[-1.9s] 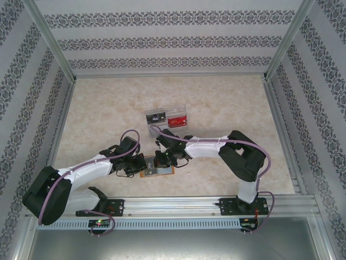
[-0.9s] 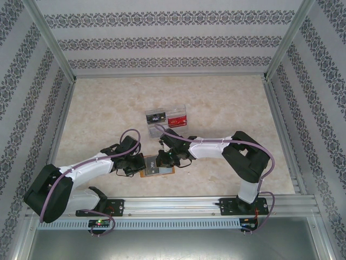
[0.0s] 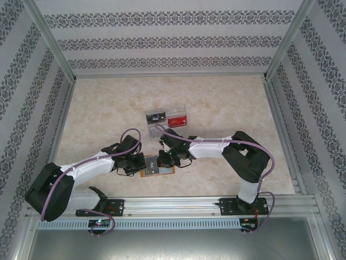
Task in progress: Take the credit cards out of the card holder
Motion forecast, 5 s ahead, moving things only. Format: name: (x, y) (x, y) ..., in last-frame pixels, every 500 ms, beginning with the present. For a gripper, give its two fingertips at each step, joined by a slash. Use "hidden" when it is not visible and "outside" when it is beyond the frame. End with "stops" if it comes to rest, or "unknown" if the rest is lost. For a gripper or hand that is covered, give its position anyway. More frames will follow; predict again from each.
black credit card: (152, 165) (156, 164) (154, 164) (154, 164) (159, 163) (167, 158) (171, 139) hidden hidden hidden hidden
robot's left gripper: (144, 168)/(144, 167) (144, 168)/(144, 167) (144, 168)/(144, 167) (144, 168)/(144, 167) (144, 168)/(144, 167) (144, 167)/(144, 167) (140, 157)/(148, 154) (119, 151)/(137, 143) (109, 153)/(128, 145) (107, 153)/(126, 145) (106, 153)/(125, 146)
robot's right gripper: (159, 166)/(159, 166) (163, 164)/(165, 164) (160, 163)/(163, 163) (159, 164)/(160, 164) (164, 163)/(164, 163) (171, 158)/(172, 158) (173, 140)/(174, 140) (162, 122)/(162, 121) (161, 119)/(161, 119) (159, 119)/(159, 118) (158, 119)/(158, 119)

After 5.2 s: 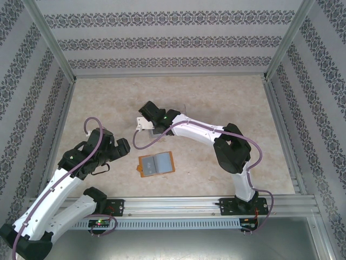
robot's left gripper: (106, 154)/(125, 146) (105, 154)/(125, 146) (105, 154)/(125, 146) (108, 157)/(127, 149) (125, 158)/(138, 152) (134, 163)/(144, 157) (140, 165)/(150, 160) (143, 167)/(152, 162) (145, 167)/(154, 162) (149, 163)/(158, 159) (160, 156)/(166, 154)
robot's right gripper: (158, 119)/(158, 119) (160, 121)/(160, 116) (158, 110)/(159, 104) (161, 110)/(163, 105) (171, 130)/(173, 129) (173, 159)/(175, 158) (173, 163)/(175, 162) (173, 164)/(175, 163) (173, 164)/(175, 163) (173, 164)/(175, 164) (178, 161)/(181, 161)

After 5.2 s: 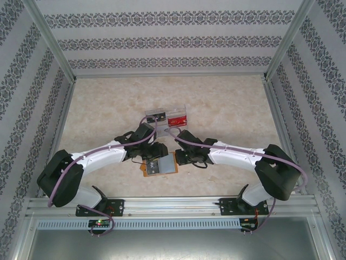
black credit card: (152, 165) (152, 165) (152, 165) (152, 165) (153, 165) (157, 164) (162, 161) (167, 159) (175, 142) hidden hidden
robot's left gripper: (161, 157)/(167, 154) (153, 155)/(157, 154) (146, 165)/(148, 164) (146, 166)/(148, 165) (147, 166)/(149, 166) (147, 166)/(148, 166) (148, 166)/(148, 166) (148, 166)/(148, 165) (148, 163)/(148, 163) (136, 155)/(144, 153) (114, 156)/(132, 149)
robot's right gripper: (178, 158)/(181, 158) (171, 157)/(174, 156) (159, 161)/(161, 161) (158, 164)/(161, 164) (158, 165)/(160, 165) (159, 165)/(159, 165) (163, 164)/(163, 164) (171, 158)/(171, 158) (179, 146)/(179, 146) (173, 122)/(173, 122) (165, 113)/(165, 113)

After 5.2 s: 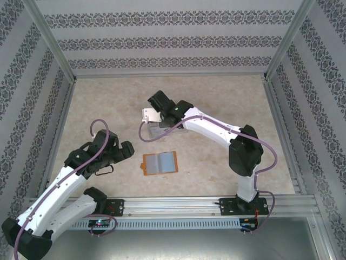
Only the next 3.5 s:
robot's left gripper: (111, 157)/(130, 149) (110, 159)/(128, 151) (109, 159)/(127, 151) (109, 159)/(128, 151) (111, 158)/(130, 150) (95, 141)/(116, 133) (88, 133)/(107, 128) (93, 125)/(112, 121)
robot's right gripper: (164, 114)/(164, 114) (159, 118)/(159, 117) (157, 119)/(157, 112) (157, 115)/(158, 108) (167, 108)/(175, 97) (209, 119)/(230, 114) (230, 121)/(250, 122) (228, 117)/(246, 119)

